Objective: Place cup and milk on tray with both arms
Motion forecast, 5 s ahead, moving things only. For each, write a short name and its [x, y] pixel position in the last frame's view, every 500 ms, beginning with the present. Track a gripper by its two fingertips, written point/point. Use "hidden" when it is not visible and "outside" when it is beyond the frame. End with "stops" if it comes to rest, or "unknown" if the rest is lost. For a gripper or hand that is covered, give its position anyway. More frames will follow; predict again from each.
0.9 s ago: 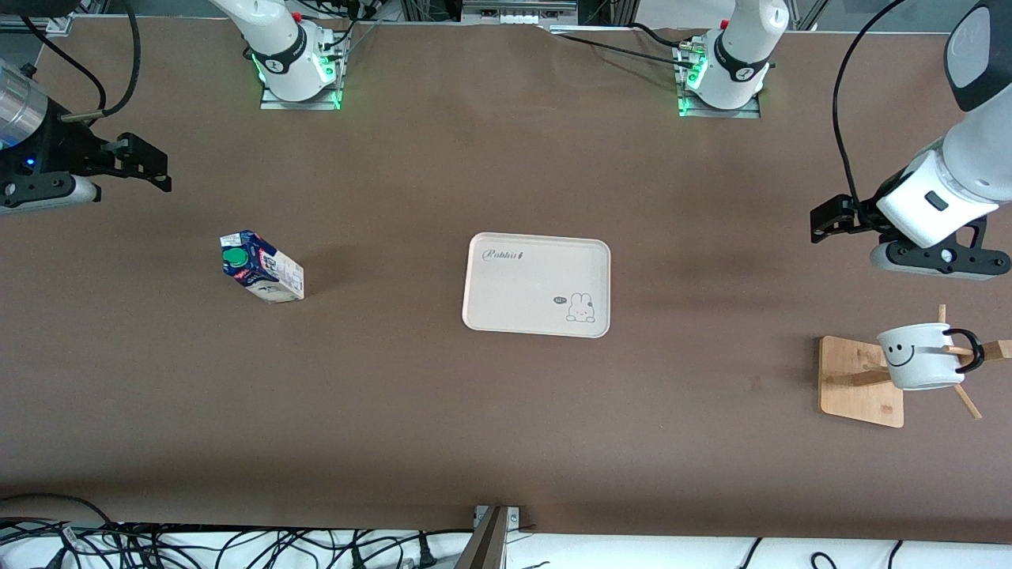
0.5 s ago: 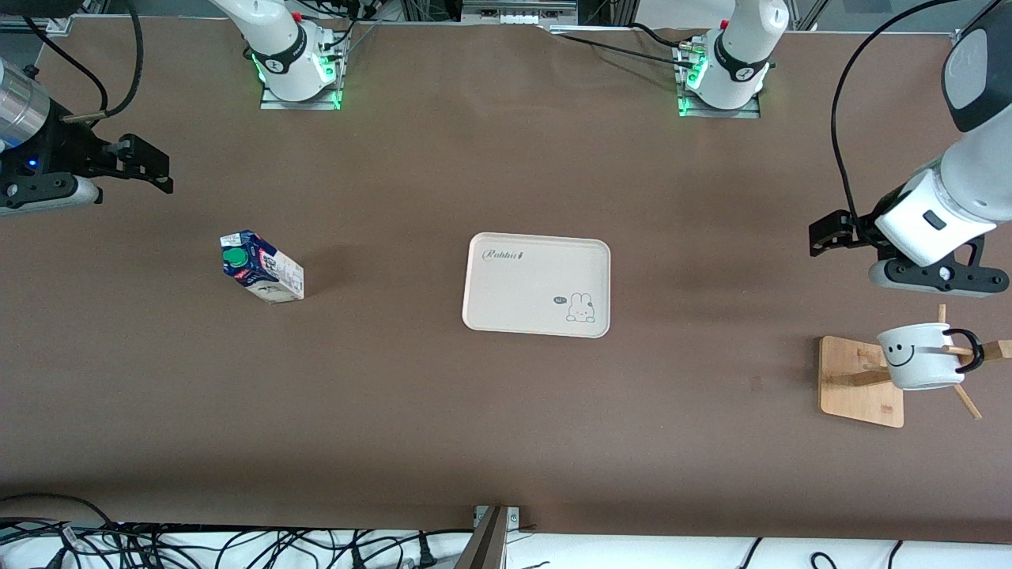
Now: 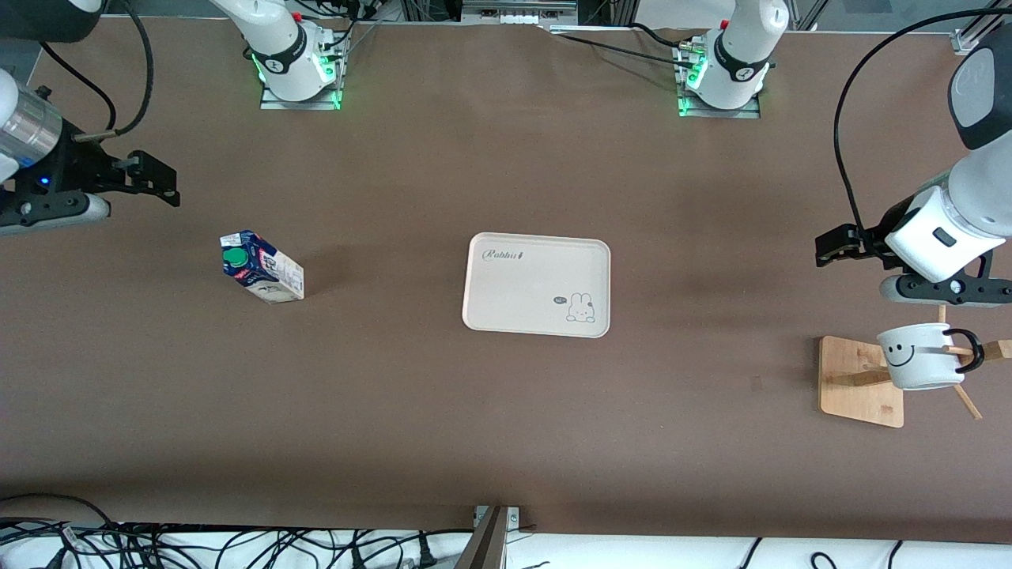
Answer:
blue and white milk carton: [263, 267] [263, 267] [263, 267] [265, 268] [269, 270] [293, 270] [425, 256] [487, 260] stops
white smiley cup: [925, 356] [925, 356] [925, 356] [926, 358] [927, 362] [928, 366] [929, 370] [935, 371] [919, 365] [858, 343] [808, 285]
robot's left gripper: [819, 261]/[881, 264] [831, 282]/[890, 270] [845, 310]/[894, 293] [877, 325]/[922, 310] [875, 341]/[908, 322] [884, 354]/[902, 346] [890, 353]/[897, 349] [893, 352]/[895, 351] [877, 343]/[879, 342] [821, 319]/[824, 319] [779, 229]/[783, 229]
robot's right gripper: [112, 210]/[175, 201] [172, 248]/[225, 240] [198, 262]/[247, 255] [213, 251]/[259, 243] [230, 248]/[250, 245] [257, 247]/[274, 245] [407, 227]/[425, 227] [478, 232]/[495, 232] [480, 237]/[497, 237] [462, 245]/[504, 247] [360, 241]/[413, 248]

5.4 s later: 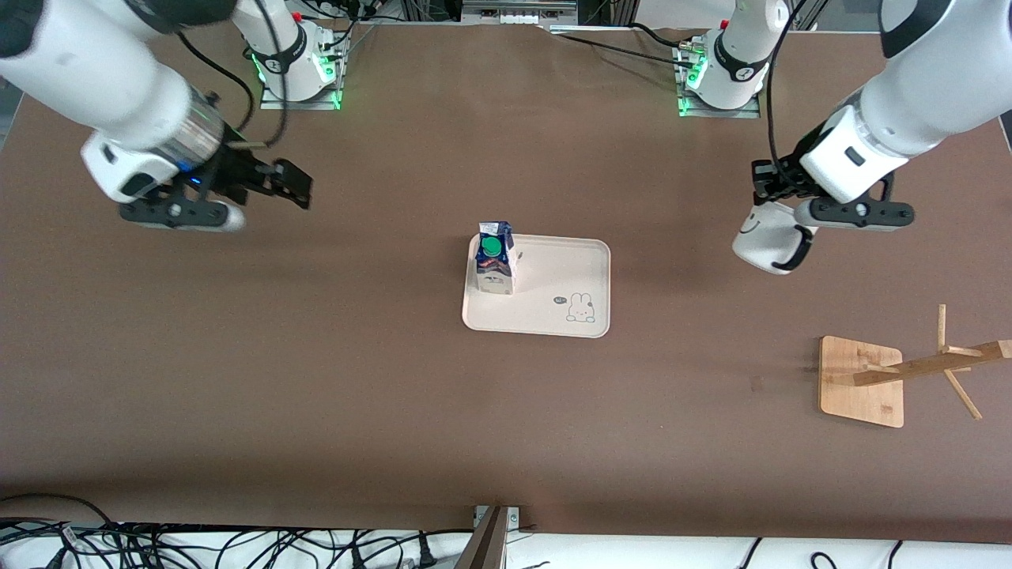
white smiley cup: [772, 239] hidden hidden hidden hidden [584, 258] stops
robot's left gripper: [756, 201]/[760, 201] [639, 222]/[643, 222] [583, 239]/[587, 239] [556, 236]/[559, 236] [547, 245]/[575, 241] [591, 263]/[640, 259] [718, 252]/[776, 259] [823, 228]/[892, 233] [822, 191]/[886, 193] [818, 197]/[883, 200] [820, 199]/[885, 202]
robot's right gripper: [244, 198]/[302, 202] [144, 151]/[203, 149] [108, 153]/[170, 149] [100, 174]/[163, 168] [103, 187]/[167, 180] [102, 193]/[167, 186] [97, 198]/[161, 193] [88, 198]/[153, 193] stops

